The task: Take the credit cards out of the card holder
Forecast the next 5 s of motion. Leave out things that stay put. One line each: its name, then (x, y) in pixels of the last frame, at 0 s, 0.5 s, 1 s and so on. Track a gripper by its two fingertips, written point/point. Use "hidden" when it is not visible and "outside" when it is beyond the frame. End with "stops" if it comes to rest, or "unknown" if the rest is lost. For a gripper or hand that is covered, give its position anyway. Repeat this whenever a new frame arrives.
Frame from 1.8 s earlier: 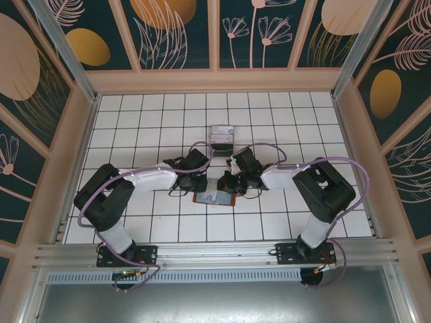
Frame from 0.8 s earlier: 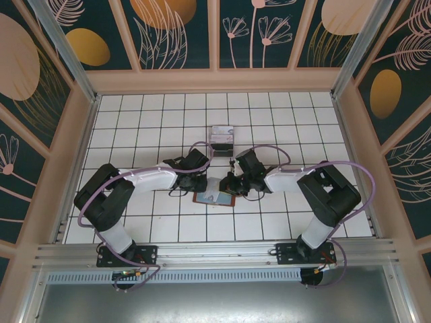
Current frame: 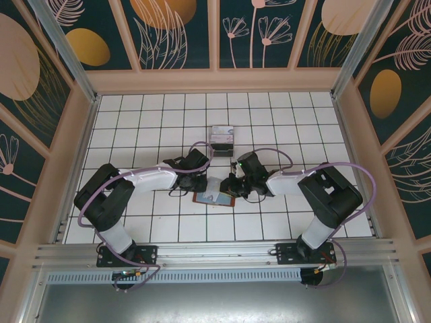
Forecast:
white patterned credit card: (213, 189) (211, 188) (211, 188) (212, 188) (212, 188) (216, 188) (224, 188) (226, 170) (229, 148) (225, 138) (221, 133)
robot's left gripper: (198, 186)/(202, 187) (193, 187)/(198, 187) (195, 188)/(201, 188) (195, 187)/(200, 187) (195, 187)/(200, 187) (195, 187)/(200, 187) (195, 186)/(201, 187) (193, 182)/(200, 183) (189, 173)/(198, 174) (174, 181)/(183, 180) (173, 191)/(182, 191)
robot's right gripper: (220, 190)/(221, 191) (218, 188)/(218, 188) (217, 188)/(217, 188) (219, 189)/(220, 189) (216, 186)/(219, 188) (216, 185)/(216, 186) (228, 185)/(228, 185) (230, 168)/(230, 168) (232, 148)/(232, 148) (234, 134)/(234, 134) (225, 132)/(225, 132)

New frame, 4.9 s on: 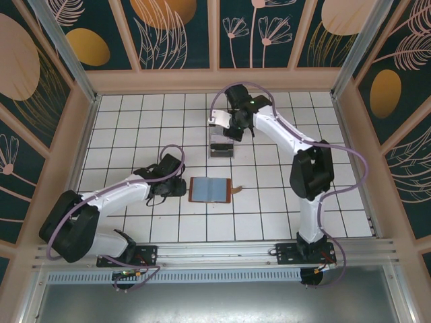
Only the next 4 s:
robot's left gripper: (173, 189)/(182, 189) (174, 193)/(183, 192) (174, 193)/(183, 193) (174, 193)/(182, 193) (174, 193)/(182, 193) (174, 192)/(182, 192) (177, 191)/(185, 190) (158, 179)/(181, 177) (122, 161)/(146, 156)
robot's right gripper: (227, 133)/(227, 132) (223, 133)/(223, 133) (224, 128)/(224, 127) (222, 128)/(222, 128) (220, 129)/(220, 124) (219, 117)/(220, 111) (220, 122)/(223, 115) (240, 156)/(257, 142) (283, 154)/(306, 154)

